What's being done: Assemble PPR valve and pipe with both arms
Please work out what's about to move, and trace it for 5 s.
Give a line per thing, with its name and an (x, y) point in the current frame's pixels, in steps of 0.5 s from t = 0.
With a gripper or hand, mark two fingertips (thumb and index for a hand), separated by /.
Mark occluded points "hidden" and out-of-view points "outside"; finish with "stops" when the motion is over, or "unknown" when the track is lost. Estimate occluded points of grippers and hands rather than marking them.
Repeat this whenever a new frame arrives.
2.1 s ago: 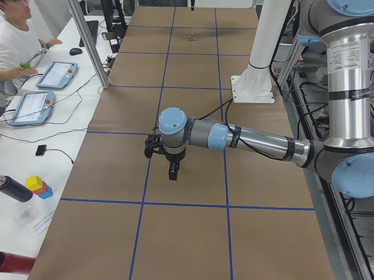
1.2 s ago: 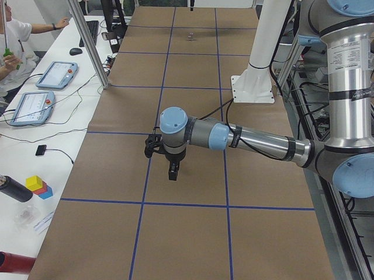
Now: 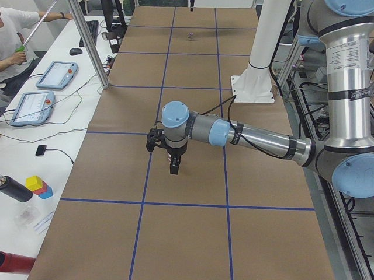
white PPR valve: (173, 156) (173, 156) (173, 156) (173, 156) (173, 156) (173, 156) (173, 156) (172, 140) (171, 114) (170, 91) (168, 80)
hand on the left: (21, 52)/(26, 58) (27, 54)/(31, 59) (33, 56)/(36, 60) (37, 58)/(40, 61) stops
hand on the right: (70, 19)/(74, 17) (60, 32)/(64, 31) (49, 45)/(53, 45) (41, 55)/(45, 55) (39, 56)/(43, 57) stops
robot's left gripper: (175, 172)/(179, 153) (174, 162)/(178, 145) (171, 157)/(176, 143) (168, 154)/(172, 140) (169, 159)/(172, 145) (170, 159)/(173, 144) (172, 157)/(174, 147) (171, 150)/(172, 144) (165, 118)/(166, 113) (169, 88)/(169, 84) (167, 76)/(167, 72)

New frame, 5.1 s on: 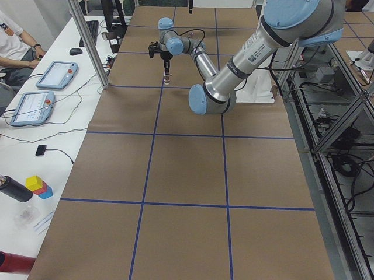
robot's left gripper: (166, 75)/(166, 71) (168, 77)/(168, 74) (170, 78)/(170, 75) stops

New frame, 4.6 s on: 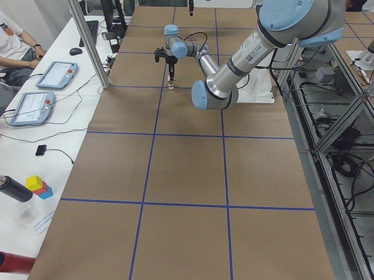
small metal pipe fitting: (191, 37) (191, 37) (191, 37) (191, 37) (191, 37) (191, 37) (191, 37) (191, 37) (191, 37) (178, 41) (166, 46)
robot's left gripper: (172, 81)/(172, 75) (173, 78)/(173, 72) (179, 92)/(180, 84) (177, 111)/(179, 100) (177, 113)/(179, 101) (177, 113)/(179, 101) (177, 113)/(178, 101) (177, 113)/(178, 101) (177, 113)/(178, 100) (177, 114)/(179, 102) (176, 125)/(179, 112)
robot's right gripper: (192, 16)/(191, 12) (192, 16)/(191, 12) (192, 19)/(191, 15) (188, 29)/(188, 24) (188, 36)/(188, 31) (190, 36)/(189, 33) (191, 36)/(191, 33) (192, 36)/(191, 34) (191, 35)/(191, 33) (181, 35)/(181, 33) (167, 46)/(168, 44)

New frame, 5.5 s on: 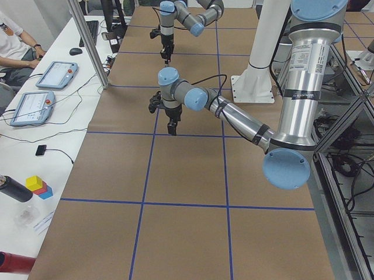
robot's right gripper: (167, 64)/(169, 62) (169, 68)/(171, 66) (170, 70)/(172, 68) (169, 71)/(171, 70) stops

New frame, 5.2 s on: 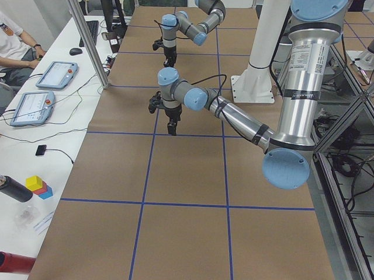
robot's left gripper: (174, 135)/(178, 121) (174, 135)/(178, 121) (174, 135)/(178, 121) (174, 134)/(178, 121) (174, 134)/(178, 121) (172, 135)/(177, 122) (166, 145)/(172, 131) (166, 158)/(173, 142) (169, 168)/(174, 151) (172, 171)/(176, 153) (172, 171)/(175, 153)
robot's right gripper: (170, 74)/(172, 72) (170, 74)/(172, 72) (170, 74)/(173, 71) (170, 74)/(173, 71) (170, 67)/(173, 64) (173, 49)/(175, 46) (174, 31)/(175, 27) (179, 19)/(179, 15) (181, 13)/(181, 9) stops

